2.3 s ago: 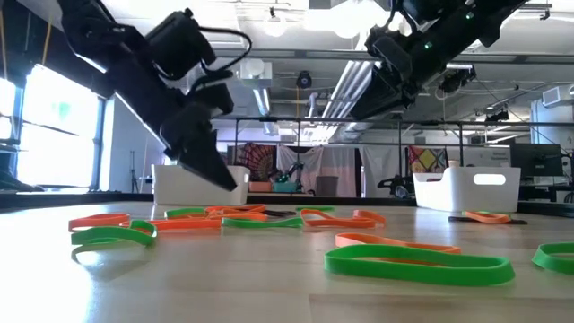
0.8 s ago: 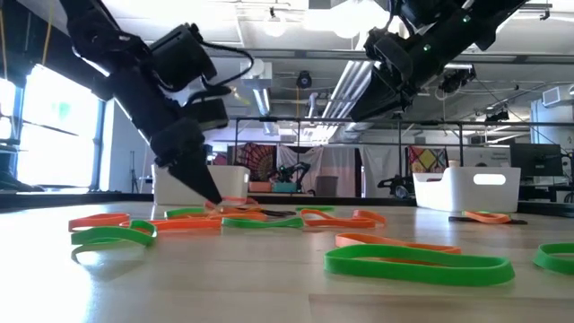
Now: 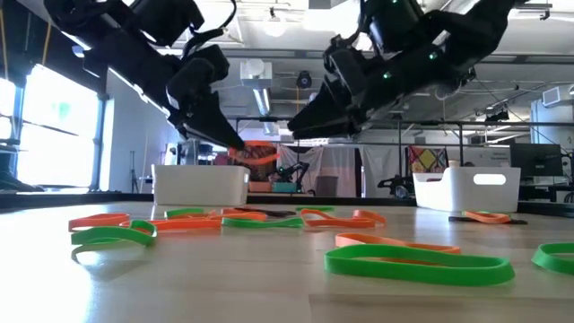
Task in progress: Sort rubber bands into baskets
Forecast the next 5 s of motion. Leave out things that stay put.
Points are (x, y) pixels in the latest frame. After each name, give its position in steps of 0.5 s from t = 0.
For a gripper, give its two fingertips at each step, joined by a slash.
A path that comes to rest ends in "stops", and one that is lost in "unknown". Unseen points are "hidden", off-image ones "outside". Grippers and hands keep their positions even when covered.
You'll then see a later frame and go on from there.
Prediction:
orange rubber band: (254, 153) (268, 137) (268, 133) (273, 125) (274, 115) (277, 110) (280, 103) (288, 89) (309, 99) (396, 124) (437, 168)
robot's left gripper: (244, 147)/(244, 147) (258, 128)/(258, 128) (260, 123)/(260, 123) (265, 112)/(265, 112) (270, 101)/(270, 101) (269, 100)/(269, 100) (273, 92)/(273, 92) (276, 89)/(277, 88) (278, 89)/(281, 77) (276, 93)/(280, 82) (275, 98)/(279, 87)
robot's right gripper: (289, 127)/(294, 136) (287, 126)/(291, 134) (289, 130)/(290, 131) (292, 130)/(295, 127) (289, 122)/(290, 121) (290, 116)/(293, 115) (287, 112)/(290, 109) (287, 104)/(287, 104) (320, 114)/(320, 114) (408, 133)/(408, 133) (449, 172)/(450, 171)

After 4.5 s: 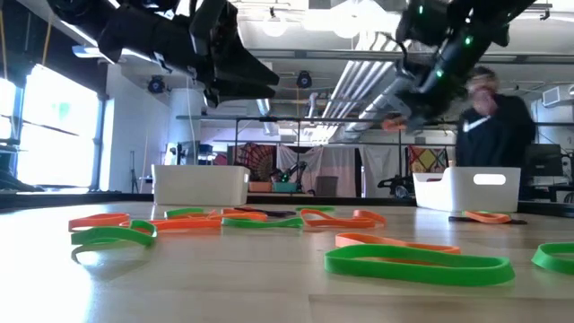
orange rubber band: (396, 124) (437, 168) hidden hidden hidden hidden hidden hidden hidden hidden hidden
black rubber band: (266, 213) (266, 213) (266, 213) (266, 213) (266, 213) (266, 213) (267, 202) (267, 147) hidden hidden hidden
robot's left gripper: (276, 93)/(280, 82) (275, 98)/(279, 87) (268, 108)/(274, 99) (257, 150)/(262, 147) (263, 164)/(268, 159) (269, 202)/(274, 205) (271, 219)/(273, 221) (280, 172)/(280, 172) (243, 66)/(243, 66) outside outside
robot's right gripper: (408, 133)/(408, 133) (449, 172)/(450, 171) (453, 183)/(464, 179) (432, 143)/(443, 141) (422, 142)/(433, 140) (400, 130)/(409, 129) (391, 123)/(400, 123) (389, 122)/(398, 122) (387, 120)/(395, 120) stops

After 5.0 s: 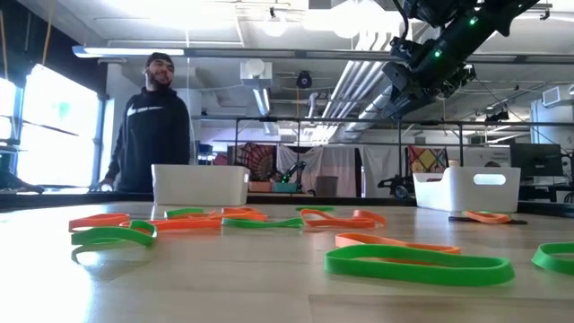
green rubber band: (185, 213) (185, 213) (185, 213) (185, 213) (185, 213) (185, 213) (185, 213) (186, 210) (189, 196) (205, 167) (205, 157)
robot's left gripper: outside outside outside outside outside (152, 133)/(143, 125) (197, 196)/(197, 197) (198, 216)/(196, 218) (206, 186)/(206, 186) (211, 151)/(211, 151) (211, 143)/(211, 143)
robot's right gripper: (384, 117)/(392, 117) (382, 116)/(391, 116) (380, 113)/(388, 114) (379, 112)/(387, 112) (378, 110)/(385, 110) (377, 109)/(384, 109) (376, 107)/(383, 108) (375, 107)/(383, 108) (375, 107)/(383, 108) (374, 105)/(382, 107) (372, 116)/(380, 116)

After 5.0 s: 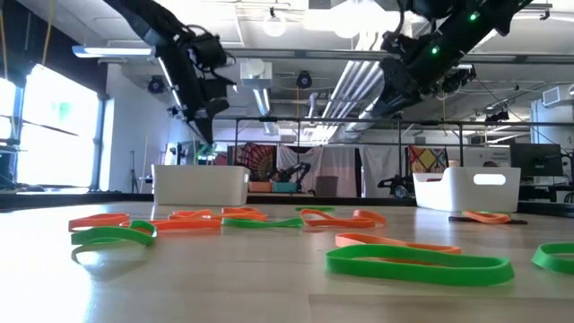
green rubber band: (315, 208) (315, 208) (315, 208) (315, 208) (315, 208) (309, 202) (300, 192) (291, 181) (245, 165) hidden hidden
robot's left gripper: (211, 143)/(211, 143) (215, 139)/(219, 140) (260, 107)/(263, 106) (282, 136)/(282, 136) (292, 180)/(296, 180) (296, 203)/(303, 205) (297, 208)/(300, 210) (283, 170)/(283, 170) (225, 124)/(225, 124) (207, 164)/(208, 164) (227, 144)/(233, 145)
robot's right gripper: (372, 116)/(380, 116) (357, 134)/(364, 133) (339, 130)/(339, 130) (347, 133)/(347, 133) (354, 138)/(354, 138) (355, 138)/(355, 138) (355, 138)/(355, 138) (354, 137)/(354, 137) (353, 134)/(353, 134) (352, 133)/(352, 133) (349, 130)/(349, 130)

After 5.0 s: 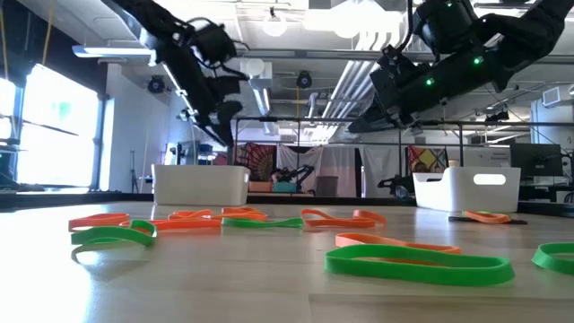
orange rubber band: (370, 217) (370, 217) (370, 217) (371, 216) (378, 205) (419, 150) (447, 144) hidden hidden hidden hidden
robot's left gripper: (227, 144)/(233, 145) (250, 97)/(255, 95) (255, 82)/(257, 77) (254, 76)/(255, 70) (253, 76)/(255, 70) (253, 77)/(255, 70) (253, 76)/(255, 70) (253, 76)/(255, 70) (253, 77)/(255, 70) (253, 79)/(254, 73) (252, 81)/(253, 75)
robot's right gripper: (349, 130)/(349, 130) (337, 138)/(340, 141) (363, 162)/(362, 167) (366, 222)/(368, 221) (373, 201)/(373, 201) (417, 128)/(417, 128) (462, 118)/(462, 118) (475, 163)/(475, 163) (456, 157)/(470, 153) (390, 131)/(397, 134) (372, 155)/(371, 159)

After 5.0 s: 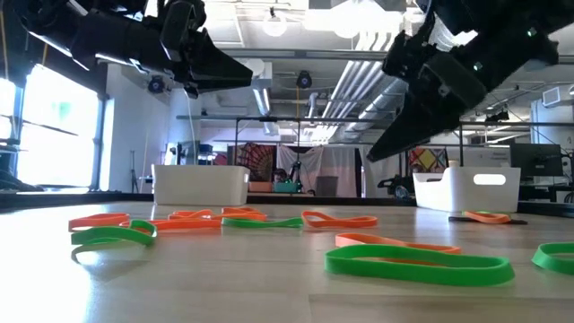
orange rubber band: (339, 220) (339, 220) (371, 186) (403, 152) (435, 142) (469, 168) hidden hidden hidden hidden hidden
orange rubber band: (240, 212) (240, 212) (240, 212) (240, 212) (240, 212) (240, 212) (240, 212) (240, 212) (240, 212) (242, 203) (253, 160)
robot's left gripper: (252, 81)/(253, 75) (252, 83)/(253, 78) (251, 87)/(252, 81) (248, 95)/(249, 89) (247, 96)/(249, 91) (247, 96)/(249, 91) (243, 105)/(246, 101) (241, 158)/(240, 157) (239, 203)/(236, 205) (238, 205)/(238, 206) (275, 140)/(275, 140)
robot's right gripper: (372, 155)/(371, 159) (367, 218)/(361, 216) (362, 215)/(362, 214) (399, 139)/(399, 139) (454, 143)/(454, 143) (472, 169)/(475, 168) (464, 166)/(476, 161) (418, 130)/(430, 129) (401, 117)/(412, 119) (385, 105)/(392, 107) (376, 105)/(378, 109)

